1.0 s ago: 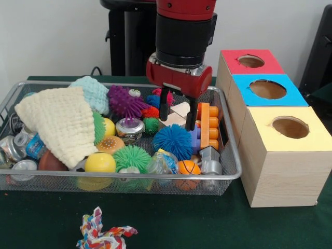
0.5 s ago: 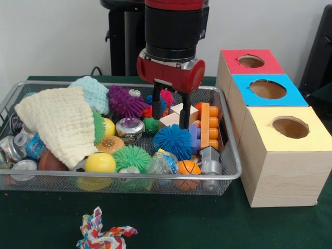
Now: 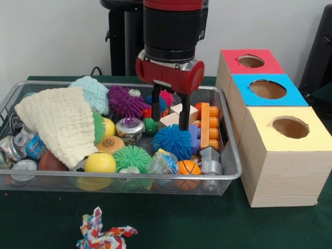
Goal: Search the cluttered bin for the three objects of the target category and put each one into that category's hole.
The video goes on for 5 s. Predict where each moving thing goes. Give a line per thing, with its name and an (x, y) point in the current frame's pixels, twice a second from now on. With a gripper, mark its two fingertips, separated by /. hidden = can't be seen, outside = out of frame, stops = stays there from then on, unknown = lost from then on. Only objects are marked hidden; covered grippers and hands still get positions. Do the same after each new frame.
gripper: (177, 129)/(156, 122) (193, 144)/(172, 137) (233, 165)/(209, 159) (244, 181)/(220, 175) (245, 182)/(223, 176) (242, 177)/(218, 171) (237, 168)/(213, 161) (218, 167)/(196, 160) (201, 166)/(182, 158) (198, 170)/(180, 162) (194, 172)/(176, 164)

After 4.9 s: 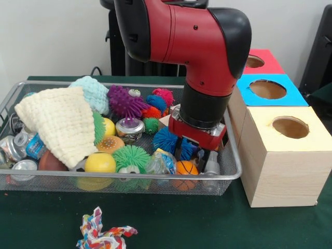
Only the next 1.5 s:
wire mesh bin of assorted objects: (119, 137) (119, 139) (119, 140) (115, 144)
gripper: (196, 171)/(178, 163) (194, 172)/(176, 164) (191, 177)/(173, 169) (185, 180)/(167, 172)

